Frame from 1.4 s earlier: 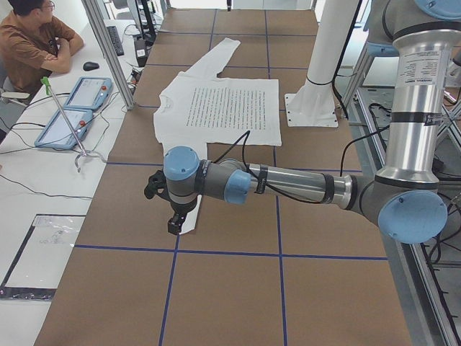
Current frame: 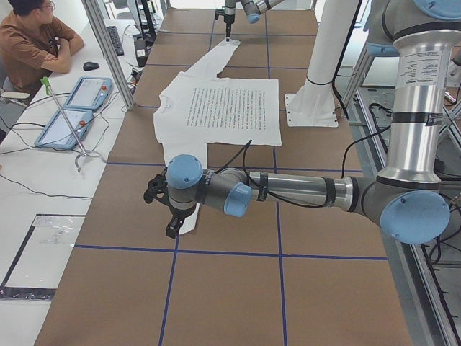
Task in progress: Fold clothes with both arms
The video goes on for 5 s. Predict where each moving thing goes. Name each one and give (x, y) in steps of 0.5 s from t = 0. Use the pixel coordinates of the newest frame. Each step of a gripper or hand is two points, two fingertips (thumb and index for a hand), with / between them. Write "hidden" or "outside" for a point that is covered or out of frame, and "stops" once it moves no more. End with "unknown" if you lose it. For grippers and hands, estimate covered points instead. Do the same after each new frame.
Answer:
robot's left gripper: (176, 232)/(188, 210) (176, 233)/(188, 210) (176, 233)/(188, 210) (176, 234)/(189, 212) (177, 237)/(189, 214) (176, 243)/(189, 219) stops
robot's right gripper: (229, 42)/(229, 36) (229, 42)/(230, 37) (229, 42)/(229, 40) (227, 39)/(227, 39) (217, 38)/(217, 38) (195, 47)/(195, 47) (193, 82)/(193, 82) (199, 105)/(199, 105) (200, 114)/(200, 114) (202, 117)/(202, 117) (199, 117)/(200, 112)

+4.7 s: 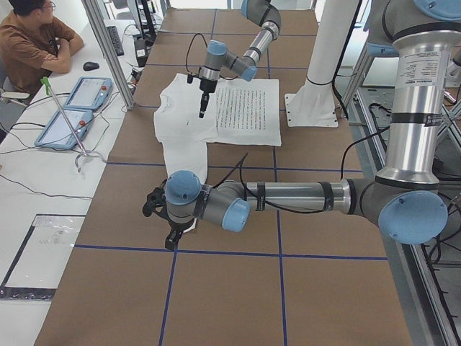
person's hand: outside outside outside outside outside outside (67, 20)/(66, 15) (62, 18)/(61, 13) (56, 17)/(56, 11) stops
robot's left gripper: (174, 243)/(187, 220) (172, 240)/(183, 217) (177, 227)/(183, 205) (188, 230)/(188, 209) (194, 235)/(192, 215) (193, 234)/(192, 217) (192, 232)/(192, 219) (192, 227)/(191, 221) (191, 220)/(191, 220) (184, 187)/(184, 186) (183, 127)/(183, 126)
robot's right gripper: (201, 118)/(201, 115) (196, 113)/(197, 107) (192, 88)/(194, 80) (196, 53)/(196, 44) (200, 28)/(200, 20) (201, 24)/(201, 17) (202, 23)/(201, 16) (202, 23)/(201, 16) (202, 23)/(202, 16) (206, 21)/(205, 14) (215, 16)/(213, 8)

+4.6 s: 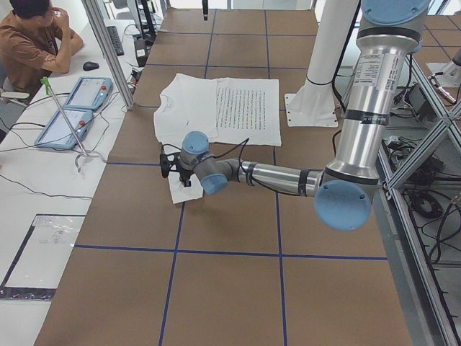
white long-sleeve shirt with printed text: (211, 120) (213, 116) (215, 112) (217, 108) stops
robot's left gripper: (182, 179)/(182, 178) (185, 116)/(185, 116) (195, 65)/(194, 64) (207, 50)/(207, 50) (209, 64)/(208, 64) (218, 77)/(216, 73) (220, 83)/(216, 70) (220, 92)/(218, 78) (224, 105)/(225, 90) (230, 109)/(232, 94) (232, 110)/(233, 95)
robot's right gripper: (207, 21)/(206, 14) (216, 15)/(214, 8) (218, 14)/(216, 7) (219, 14)/(217, 7) (218, 14)/(217, 7) (218, 14)/(216, 7) (218, 16)/(217, 9) (218, 28)/(219, 22) (234, 50)/(237, 43) (257, 72)/(260, 65) (271, 81)/(273, 73)

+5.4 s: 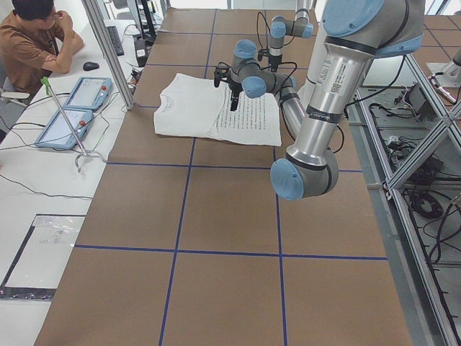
person's hand: (57, 17)/(55, 12) (56, 17)/(54, 12) (56, 16)/(53, 11) (55, 16)/(53, 11) (55, 16)/(52, 11) (55, 16)/(53, 11) (56, 17)/(54, 11) (55, 16)/(53, 11) (57, 16)/(55, 12) (64, 18)/(66, 14) outside
robot's left gripper: (232, 110)/(233, 95) (232, 111)/(233, 96) (232, 111)/(233, 96) (232, 112)/(233, 97) (234, 116)/(235, 101) (261, 134)/(259, 120) (278, 143)/(274, 129) (278, 145)/(275, 133) (278, 146)/(275, 137) stops
robot's right gripper: (273, 84)/(275, 76) (273, 85)/(275, 77) (274, 84)/(275, 80) (275, 82)/(275, 81) (274, 80)/(274, 80) (269, 81)/(269, 80) (267, 80)/(267, 80) (265, 80)/(266, 80) stops

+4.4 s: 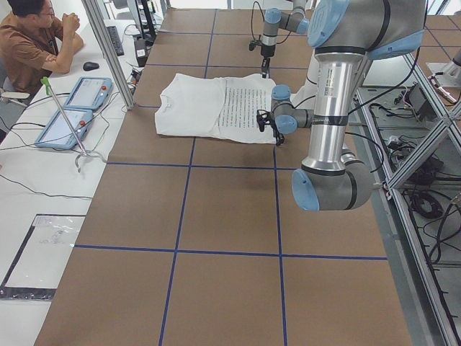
white long-sleeve shirt with printed text: (219, 108) (219, 108) (219, 108) (219, 107) (223, 105) (226, 104) (232, 102) (241, 101) (234, 103) (226, 104) (219, 105)
robot's left gripper: (278, 145)/(275, 137) (279, 144)/(277, 137) (280, 143)/(278, 138) (280, 137)/(280, 136) (282, 123)/(281, 123) (284, 116)/(284, 116) (296, 110)/(296, 109) (305, 106)/(305, 106) (284, 99)/(284, 99) (255, 99)/(255, 98) (229, 105)/(229, 105)
robot's right gripper: (264, 79)/(264, 78) (264, 78)/(264, 78) (264, 78)/(264, 78) (263, 78)/(264, 77) (264, 72)/(264, 72) (273, 63)/(273, 62) (285, 53)/(285, 53) (288, 48)/(288, 48) (269, 49)/(269, 48) (243, 48)/(243, 48) (220, 51)/(220, 51)

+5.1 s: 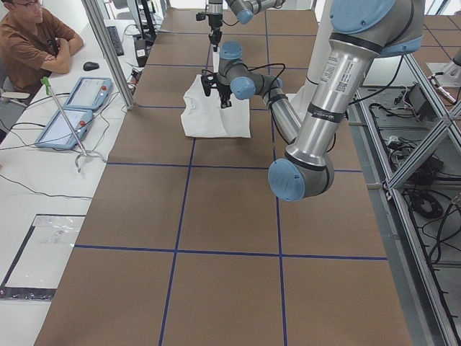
robot's left gripper: (222, 108)/(222, 108) (205, 120)/(205, 119) (197, 128)/(197, 128) (194, 130)/(193, 129) (192, 127)/(192, 127) (191, 128)/(191, 127) (190, 132)/(187, 120) (189, 132)/(184, 117) (189, 130)/(185, 115) (189, 131)/(185, 115) (190, 134)/(186, 119)
robot's right gripper: (216, 52)/(216, 52) (204, 58)/(204, 58) (198, 64)/(198, 63) (197, 64)/(197, 63) (195, 66)/(195, 66) (196, 69)/(197, 68) (194, 68)/(200, 64) (213, 65)/(218, 60) (234, 73)/(238, 67) (238, 79)/(242, 73) (238, 81)/(242, 75)

